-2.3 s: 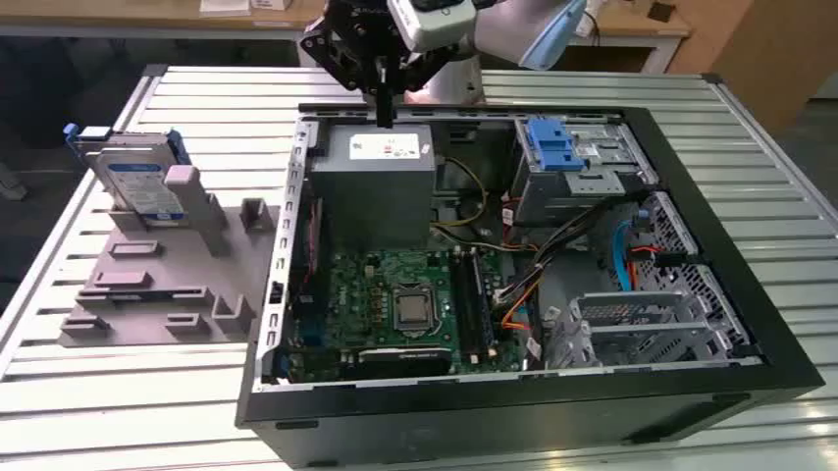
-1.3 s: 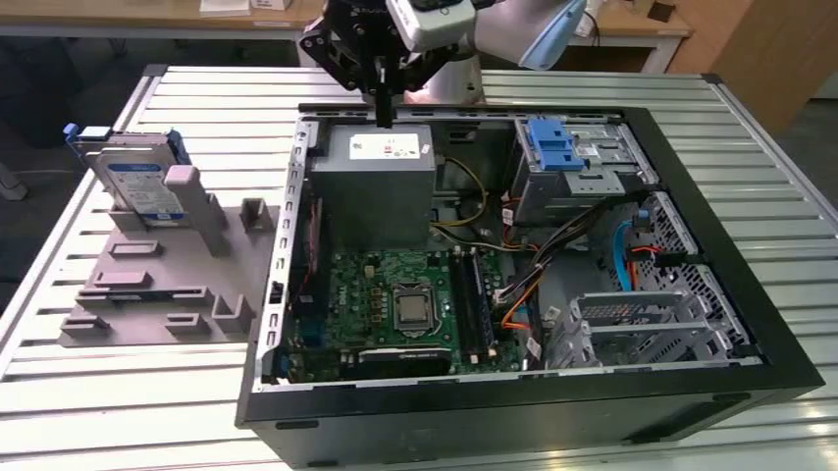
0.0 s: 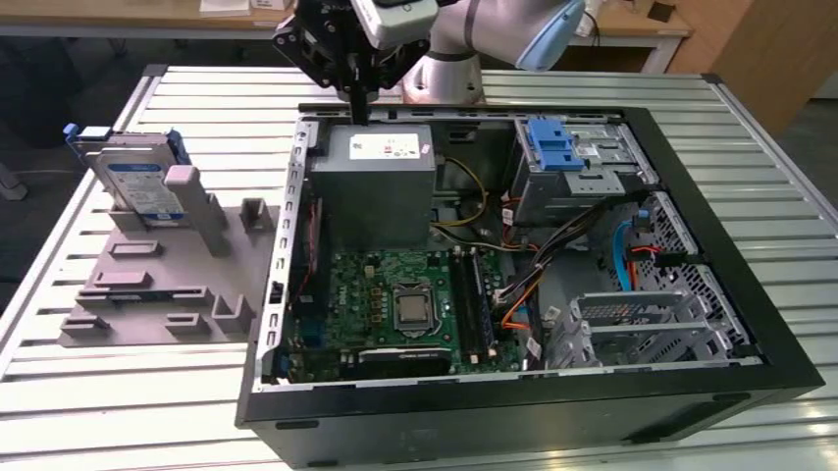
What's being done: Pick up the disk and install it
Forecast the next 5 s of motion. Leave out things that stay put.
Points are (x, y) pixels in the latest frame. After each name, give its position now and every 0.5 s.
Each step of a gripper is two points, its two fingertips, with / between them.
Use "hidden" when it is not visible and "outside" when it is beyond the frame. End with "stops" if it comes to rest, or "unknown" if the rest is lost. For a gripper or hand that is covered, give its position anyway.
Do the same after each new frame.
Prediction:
gripper: (367, 121)/(365, 121) (364, 121)/(362, 121) (353, 119)/(351, 119) (339, 117)/(337, 117) (329, 115)/(327, 115) (322, 117)/(320, 117) (312, 115)/(310, 115) (296, 114)/(294, 113) (280, 113)/(278, 113) (272, 113)/(270, 112) (269, 113)/(267, 113)

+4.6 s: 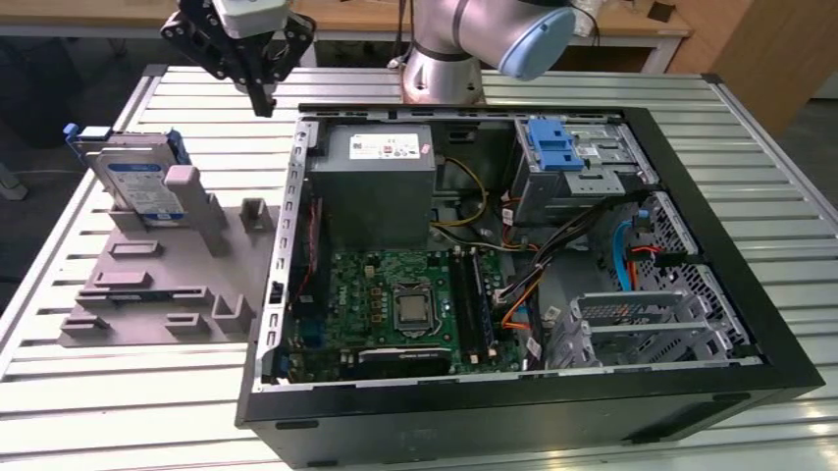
gripper: (272, 113)/(270, 112) (268, 113)/(265, 113) (256, 113)/(254, 113) (245, 112)/(242, 112) (232, 110)/(230, 110) (221, 108)/(218, 107) (209, 105)/(207, 104) (196, 105)/(194, 105) (186, 105)/(184, 105) (174, 106)/(172, 106) (159, 107)/(157, 107)

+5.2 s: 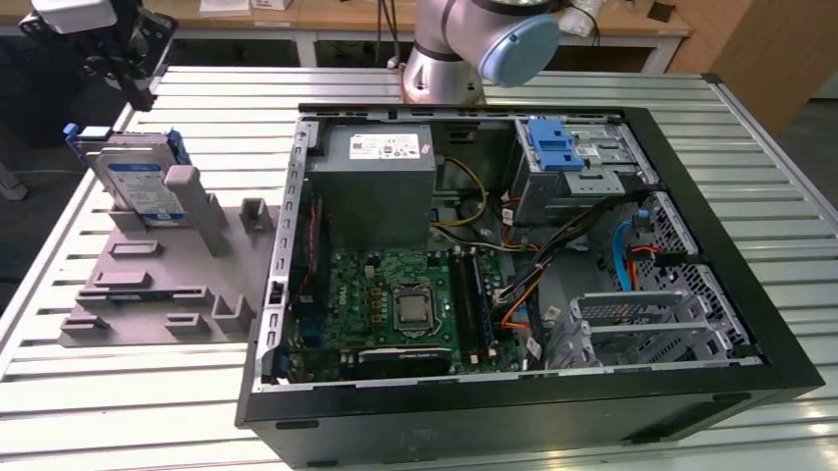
gripper: (153, 107)/(151, 107) (135, 107)/(132, 107) (118, 108)/(115, 107) (105, 108)/(103, 108) (96, 109)/(94, 109) stops

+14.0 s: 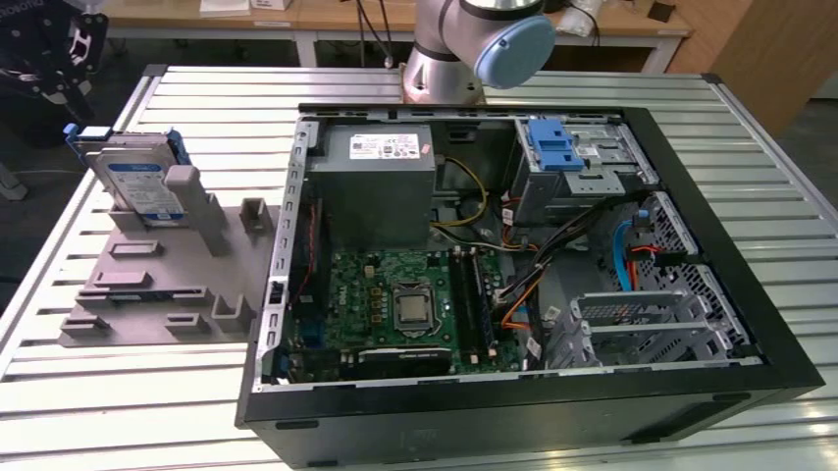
gripper: (90, 116)/(88, 117) (91, 117)/(89, 118) (91, 118)/(89, 120) (91, 119)/(90, 120) (92, 120)/(90, 121) (92, 120)/(90, 122) (92, 121)/(91, 122) (92, 121)/(90, 122) (94, 118)/(88, 126) (97, 115)/(84, 133) (101, 115)/(80, 143)

